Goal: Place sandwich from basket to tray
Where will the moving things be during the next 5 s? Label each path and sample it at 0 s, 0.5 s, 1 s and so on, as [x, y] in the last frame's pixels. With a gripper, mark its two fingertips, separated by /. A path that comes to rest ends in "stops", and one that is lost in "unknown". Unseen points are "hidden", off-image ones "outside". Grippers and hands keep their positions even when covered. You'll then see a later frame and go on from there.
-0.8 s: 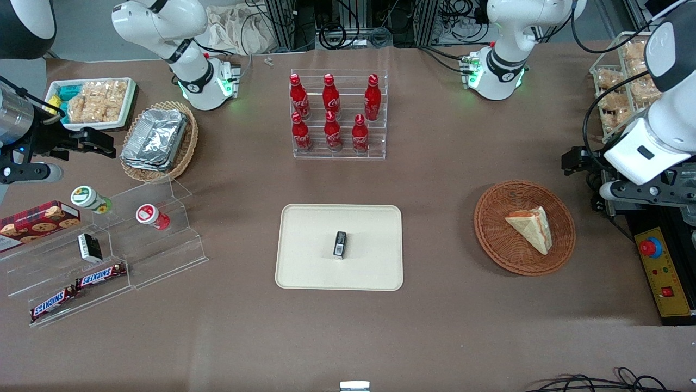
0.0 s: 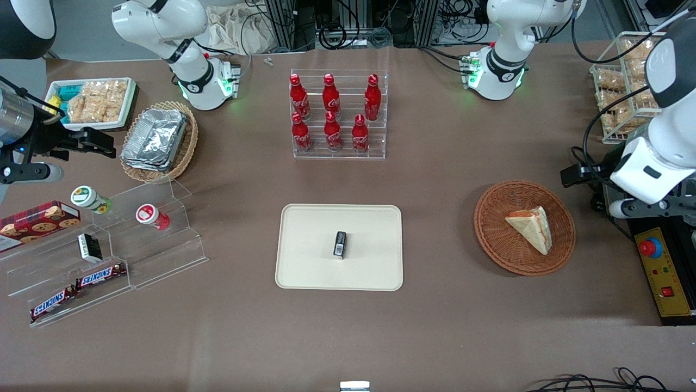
triangular wrapped sandwich: [531, 229] [531, 229] [531, 229] [531, 229] [531, 229] [531, 229] [535, 232] [552, 228] [564, 219] [550, 213] [494, 210]
gripper: [565, 190]/[608, 186] [563, 210]/[596, 194] [542, 223]/[566, 201] [540, 227]/[560, 206] [533, 230]/[552, 209] [529, 228]/[542, 213] [533, 229]/[539, 222] [552, 227]/[556, 223] [587, 209]/[593, 204] [549, 206]/[556, 202] [481, 203]/[488, 202]

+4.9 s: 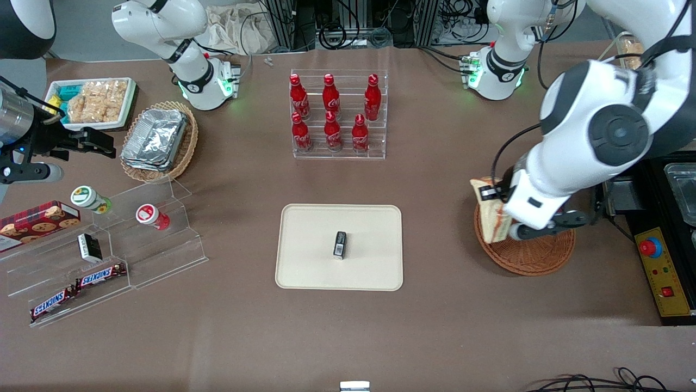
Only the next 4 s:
triangular wrapped sandwich: [494, 210] hidden hidden hidden [383, 259] hidden hidden [383, 259] [383, 259]
gripper: [491, 202]/[499, 200] [420, 223]/[427, 221] [389, 238]/[395, 237] [385, 246]/[390, 245] [372, 255]/[394, 252] [369, 255]/[398, 252] [376, 258]/[408, 251] [448, 244]/[486, 235] [546, 206]/[587, 205]

